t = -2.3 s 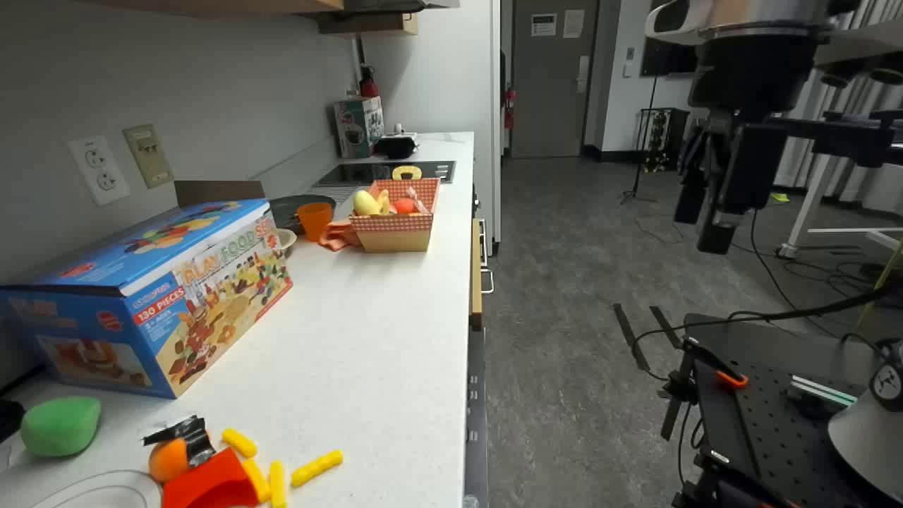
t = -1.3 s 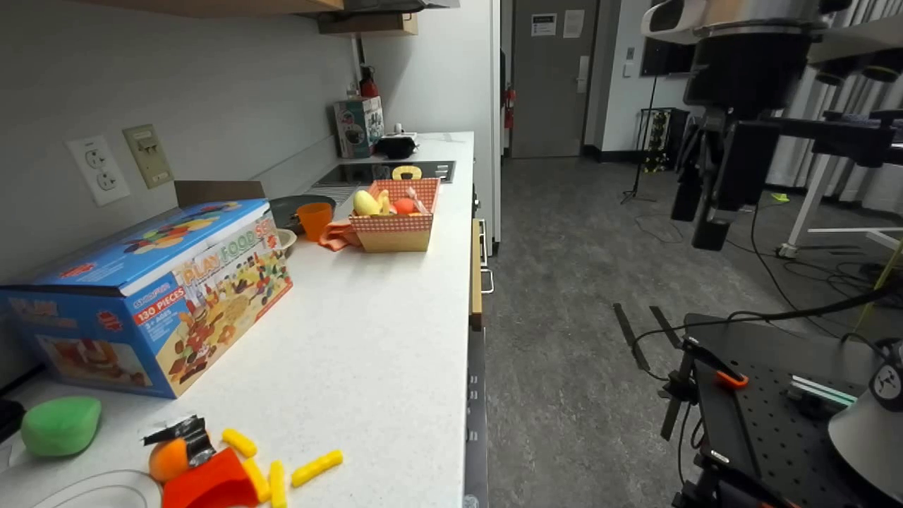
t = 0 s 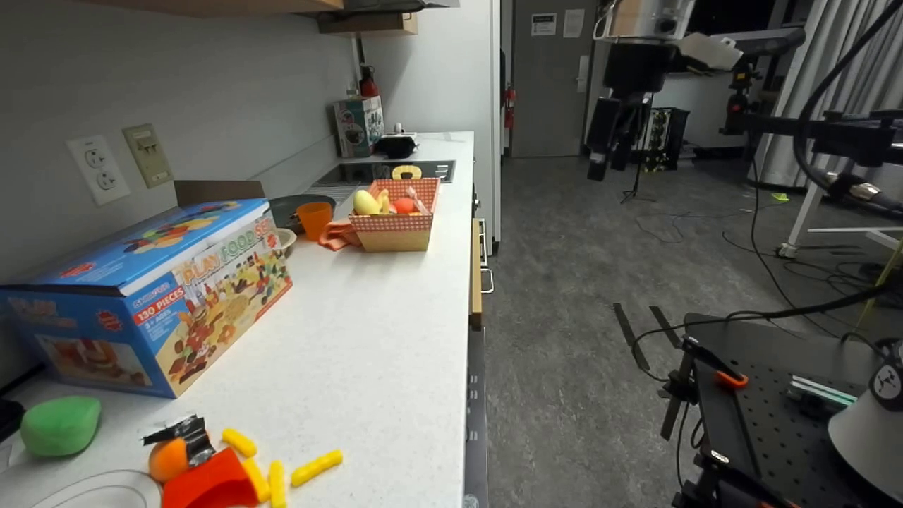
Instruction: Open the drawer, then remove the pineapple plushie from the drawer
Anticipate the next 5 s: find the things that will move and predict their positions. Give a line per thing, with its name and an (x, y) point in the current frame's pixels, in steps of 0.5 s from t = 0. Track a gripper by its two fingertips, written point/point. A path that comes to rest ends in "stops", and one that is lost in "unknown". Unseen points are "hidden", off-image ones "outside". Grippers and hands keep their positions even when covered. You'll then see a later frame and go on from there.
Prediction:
gripper: (617, 168)/(596, 179) (567, 194)/(537, 202) (554, 195)/(524, 201) (559, 213)/(527, 216) (533, 236)/(502, 236) (529, 239)/(498, 240) (515, 246)/(485, 247) (506, 253)/(477, 253) (506, 256)/(477, 255) (523, 259)/(492, 257) (535, 259)/(505, 257)

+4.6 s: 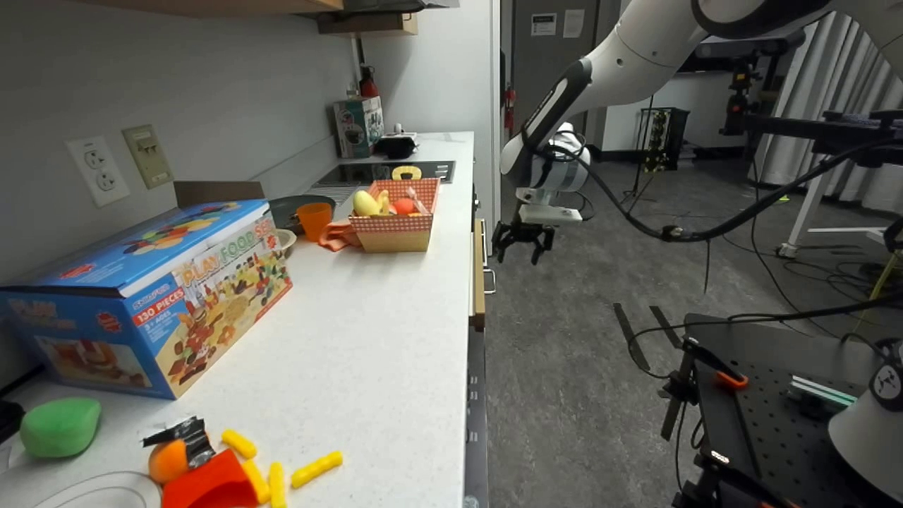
white drawer with wooden front: (478, 277) (478, 277) (478, 277) (479, 277) (482, 280) (500, 285) (517, 291) (535, 292) (553, 292) stops
pineapple plushie: hidden hidden hidden hidden hidden hidden (528, 288) (549, 288) (577, 288) (588, 288) (588, 288)
gripper: (532, 262)/(501, 260) (528, 255)/(498, 253) (506, 249)/(475, 246) (506, 257)/(476, 253) (508, 258)/(477, 253) (528, 260)/(498, 256) (571, 255)/(538, 257) (608, 252)/(573, 262) (647, 254)/(611, 269) (635, 233)/(601, 251) (577, 227)/(544, 239)

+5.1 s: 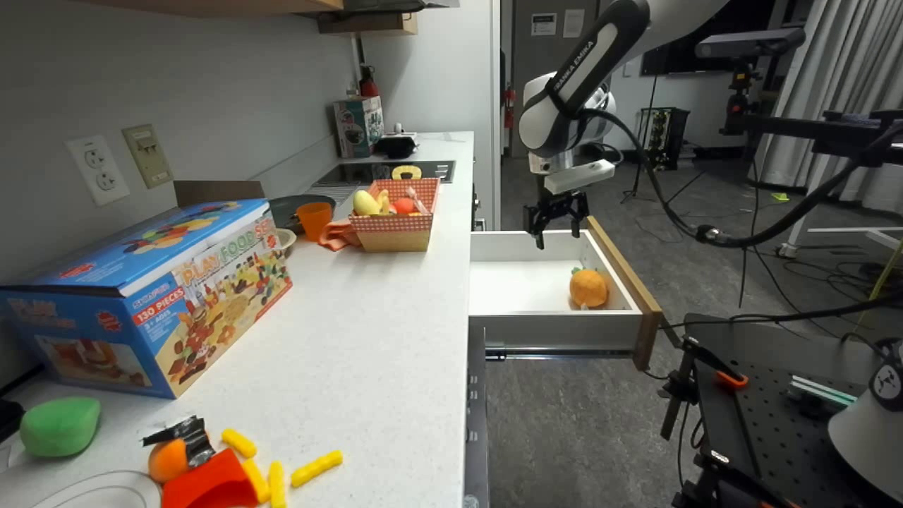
pineapple plushie: (588, 288) (588, 288) (588, 288) (588, 289) (583, 290) (562, 278) (518, 233) (500, 210) (474, 180) (427, 154) (410, 165)
gripper: (575, 235)/(543, 247) (583, 259)/(554, 269) (600, 267)/(570, 278) (599, 275)/(570, 287) (590, 282)/(573, 289) (568, 277)/(563, 279) (515, 218)/(511, 221) (501, 199)/(497, 201) (484, 179)/(480, 181) (431, 143)/(427, 144) (415, 157)/(404, 160)

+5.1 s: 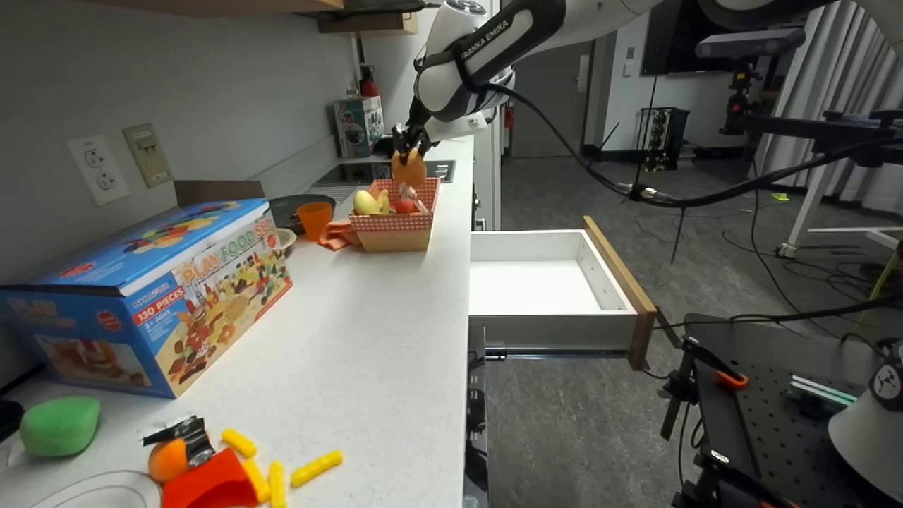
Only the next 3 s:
pineapple plushie: (409, 168) (408, 202) stops
gripper: (418, 157)/(403, 160) (435, 139)/(405, 143) (487, 153)/(457, 160) (534, 184)/(504, 193) (537, 193)/(508, 204) stops

